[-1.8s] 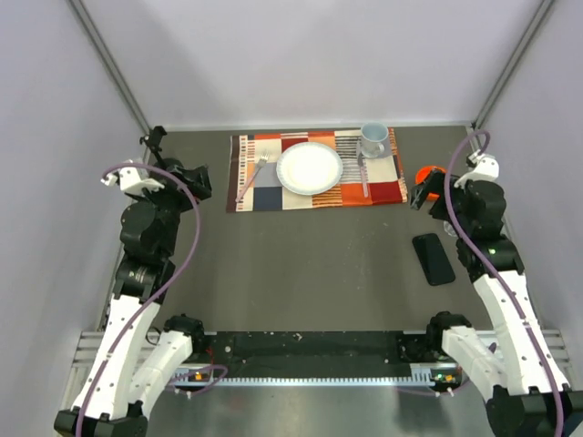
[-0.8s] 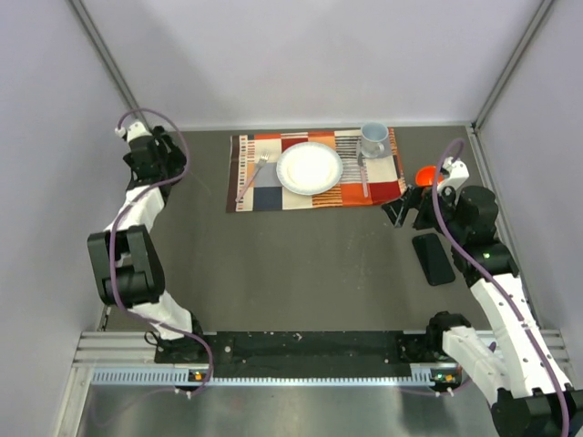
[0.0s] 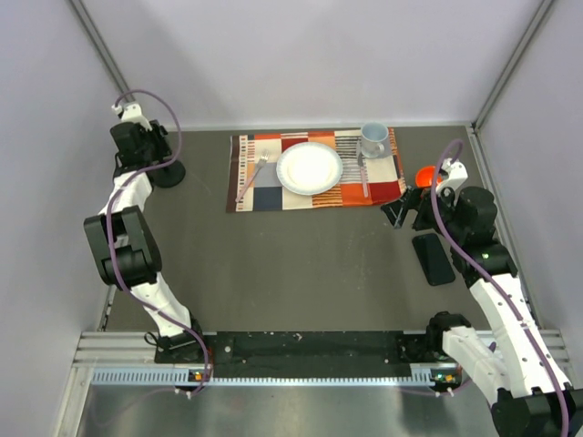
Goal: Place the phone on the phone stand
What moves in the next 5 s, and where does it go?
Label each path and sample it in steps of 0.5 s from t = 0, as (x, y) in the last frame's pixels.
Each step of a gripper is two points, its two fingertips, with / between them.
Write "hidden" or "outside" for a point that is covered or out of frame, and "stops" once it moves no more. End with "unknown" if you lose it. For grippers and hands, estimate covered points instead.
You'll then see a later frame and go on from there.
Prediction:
black phone stand: (163, 161) (179, 164) (222, 164) (272, 195) (287, 226) (287, 231) (287, 233) stops
robot's left gripper: (153, 144)/(167, 141) (156, 144)/(160, 142) (201, 137)/(208, 135) (282, 181)/(287, 184) (282, 203)/(287, 206) (280, 211)/(285, 214) (279, 212)/(286, 217) (280, 214)/(289, 220) (282, 219)/(287, 222) (276, 219)/(283, 222) (277, 220)/(283, 223)
robot's right gripper: (382, 205)/(410, 201) (382, 205)/(409, 202) (381, 205)/(409, 203) (380, 206)/(407, 204) (353, 217)/(375, 210) (308, 216)/(319, 210) (301, 212)/(308, 207) (295, 212)/(302, 207) (298, 209)/(299, 209) (302, 206)/(303, 205) (285, 226)/(305, 209)

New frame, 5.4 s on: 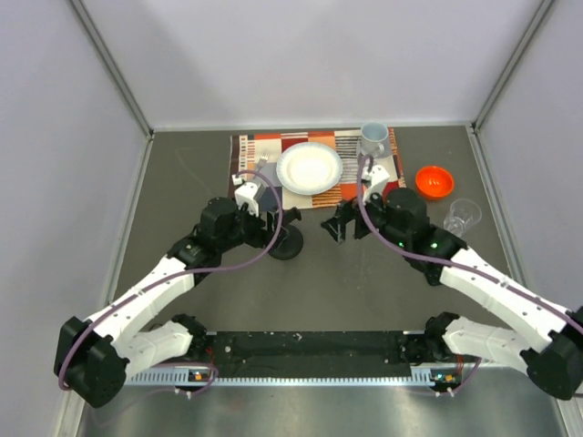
black phone stand: (285, 236) (282, 236) (273, 230) (269, 228) stops
black phone: (434, 259) (434, 259) (434, 259) (434, 259) (431, 259) (417, 257) (401, 253) (401, 253) (400, 252) (376, 236) (343, 224)
robot's left gripper: (265, 223)/(287, 232) (252, 225)/(276, 231) (230, 217)/(257, 216) (230, 212)/(259, 216) (242, 212)/(268, 231) (242, 215)/(268, 235) (243, 215)/(269, 235) (243, 214)/(269, 234) (244, 215)/(270, 234) (250, 219)/(274, 239) (291, 236)/(304, 256)
robot's right gripper: (322, 221)/(347, 208) (394, 219)/(425, 228) (425, 227)/(448, 250) (431, 239)/(456, 261) (427, 234)/(453, 252) (402, 239)/(425, 255) (405, 243)/(430, 263) (395, 243)/(420, 262) (396, 244)/(413, 258) (384, 227)/(404, 236) (336, 216)/(354, 214)

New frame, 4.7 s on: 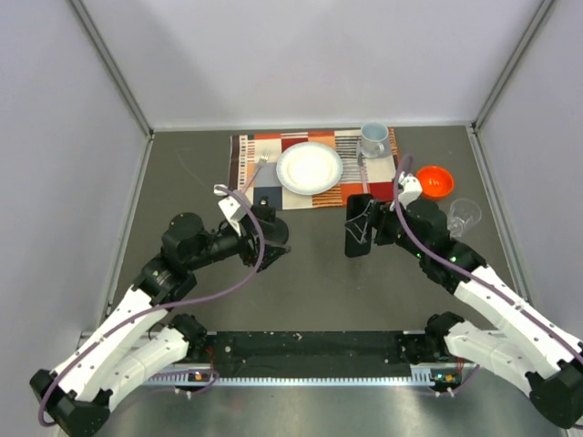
black phone: (359, 225) (330, 222) (316, 216) (309, 223) (307, 254) (308, 269) (306, 270) (311, 265) (323, 251) (330, 245) (333, 249)
robot's left gripper: (276, 228)/(290, 247) (297, 237)/(312, 255) (296, 231)/(310, 243) (296, 237)/(297, 238) (292, 267)/(292, 269) (294, 281)/(295, 283) (295, 283)/(295, 285) (294, 281)/(294, 283) (248, 226)/(264, 237) (241, 219)/(250, 221) (243, 214)/(253, 216)
robot's right gripper: (350, 221)/(370, 220) (319, 217)/(339, 215) (304, 213)/(325, 214) (292, 217)/(322, 214) (331, 253)/(344, 220) (321, 275)/(317, 254) (315, 267)/(312, 259) (311, 257)/(310, 255) (323, 241)/(324, 238) (336, 235)/(337, 233) (340, 238)/(341, 236)

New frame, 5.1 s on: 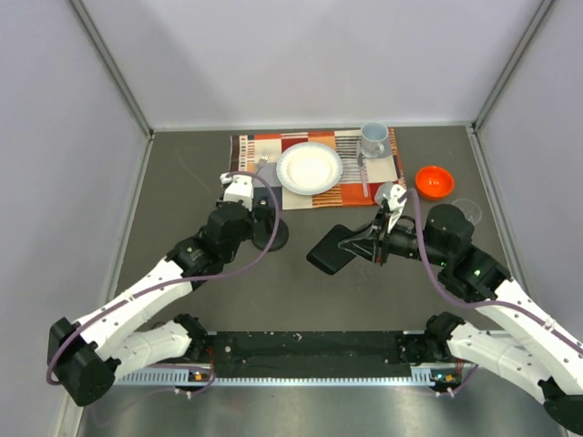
black phone stand: (269, 228) (269, 228) (280, 231) (293, 244) stops
black phone: (333, 249) (332, 251) (325, 254) (307, 254) (289, 249) (280, 243) (282, 241) stops
robot's left gripper: (240, 212)/(249, 213) (249, 209)/(251, 210) (262, 213)/(263, 213) (274, 222)/(277, 225) (239, 214)/(253, 221) (226, 216)/(241, 221) (238, 223)/(252, 229) (246, 227)/(261, 234) (250, 226)/(264, 234) (264, 226)/(272, 232) (272, 226)/(278, 231)
robot's right gripper: (340, 239)/(341, 237) (338, 241)/(339, 239) (330, 242)/(331, 240) (312, 249)/(312, 247) (284, 239)/(283, 236) (271, 240)/(270, 237) (270, 240)/(269, 237) (273, 237)/(272, 234) stops

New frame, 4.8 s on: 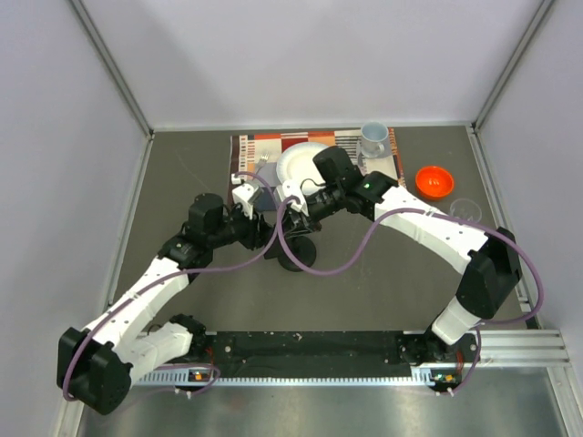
black phone stand: (295, 246) (297, 246) (300, 257) (300, 258) (300, 258) (300, 257) (302, 257) (295, 265) (283, 255) stops
black phone: (283, 240) (284, 239) (277, 255) (300, 248) (334, 242) (337, 254) (330, 260) (299, 274) (277, 270) (298, 274) (309, 277)
robot's left gripper: (272, 228)/(277, 232) (276, 227)/(277, 227) (278, 231)/(278, 232) (273, 226)/(279, 231) (278, 232)/(283, 237) (283, 225)/(287, 230) (281, 228)/(281, 228) (274, 237)/(274, 237) (260, 231)/(260, 231) (257, 228)/(272, 236) (257, 228)/(267, 237)
robot's right gripper: (277, 236)/(277, 233) (277, 236)/(276, 233) (271, 250)/(269, 247) (305, 235)/(304, 231) (343, 237)/(343, 234) (343, 247)/(344, 244) (338, 252)/(338, 249) (297, 271)/(296, 268) (275, 263)/(273, 261) (307, 265)/(305, 263) (312, 272)/(311, 270)

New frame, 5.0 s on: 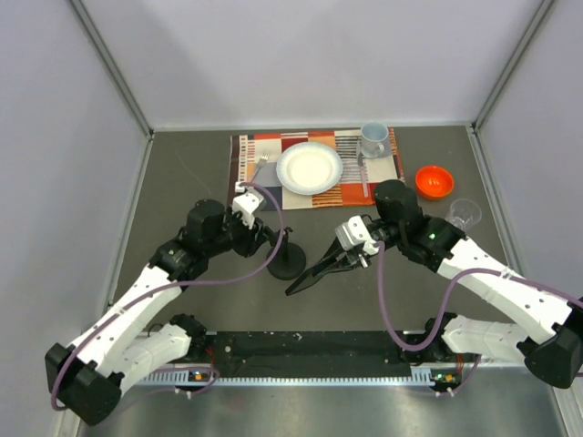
black phone stand: (285, 255) (285, 254) (288, 261) (285, 264) (280, 262) (275, 258) (272, 253) stops
black phone: (309, 277) (308, 278) (277, 266) (267, 258) (263, 254) (264, 248) (268, 240) (266, 231) (262, 228) (260, 229) (259, 231)
robot's left gripper: (258, 230)/(267, 237) (264, 233)/(266, 235) (267, 239)/(268, 240) (268, 242)/(268, 243) (262, 240)/(262, 241) (253, 237)/(254, 237) (252, 233)/(253, 233) (248, 227)/(249, 228) (247, 232)/(248, 232) (244, 237)/(245, 237) (234, 242)/(247, 244)
robot's right gripper: (312, 273)/(311, 270) (311, 273)/(310, 270) (278, 263)/(277, 260) (265, 254)/(263, 252) (264, 251)/(263, 248) (267, 242)/(267, 240) (275, 239)/(276, 236) (275, 227)/(277, 225) (270, 225)/(272, 223) (266, 227)/(268, 225) (261, 230)/(263, 228)

